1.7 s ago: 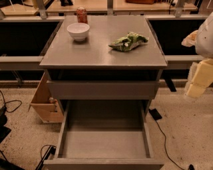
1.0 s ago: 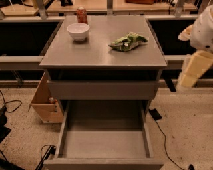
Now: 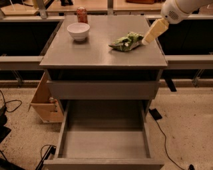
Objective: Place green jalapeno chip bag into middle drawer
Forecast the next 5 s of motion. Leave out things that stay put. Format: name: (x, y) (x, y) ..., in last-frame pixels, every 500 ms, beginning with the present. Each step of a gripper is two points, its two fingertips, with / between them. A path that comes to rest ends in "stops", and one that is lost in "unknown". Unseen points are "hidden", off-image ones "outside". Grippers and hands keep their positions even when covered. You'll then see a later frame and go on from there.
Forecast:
green jalapeno chip bag: (128, 42) (128, 42) (128, 42) (128, 42) (128, 42) (128, 42) (125, 42) (123, 42) (123, 41) (125, 41) (129, 41)
robot gripper: (144, 43)/(152, 13) (142, 43)/(150, 14) (133, 43)/(143, 17) (120, 44)/(133, 23) (114, 48)/(127, 27) (111, 52)/(123, 31) (113, 50)/(120, 36) (114, 46)/(118, 40) (114, 45)/(117, 41) (116, 44)/(118, 41) (121, 44)/(123, 40)

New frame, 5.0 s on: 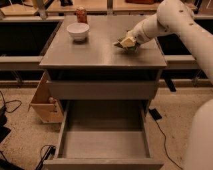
green jalapeno chip bag: (129, 41) (140, 46) (150, 52) (143, 84) (138, 94) (132, 102) (123, 110) (116, 116) (111, 122) (108, 127) (104, 130)
robot gripper: (121, 44)/(123, 40) (130, 50)/(133, 45) (139, 57)/(142, 50) (133, 87)/(136, 82) (128, 97)/(131, 92) (123, 104)/(125, 99) (115, 113)/(117, 108) (109, 119)/(111, 115) (104, 125)/(106, 121) (101, 130)/(103, 126) (97, 134)/(99, 130)

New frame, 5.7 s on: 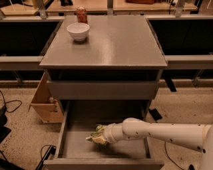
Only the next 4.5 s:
robot gripper: (92, 139)/(94, 134) (92, 139)/(94, 134) (92, 140)/(96, 132) (91, 145)/(99, 128) (91, 150)/(104, 122) (94, 153)/(109, 120) (100, 158)/(115, 118) (106, 162)/(120, 117) (109, 163)/(122, 116) (115, 157)/(129, 110)

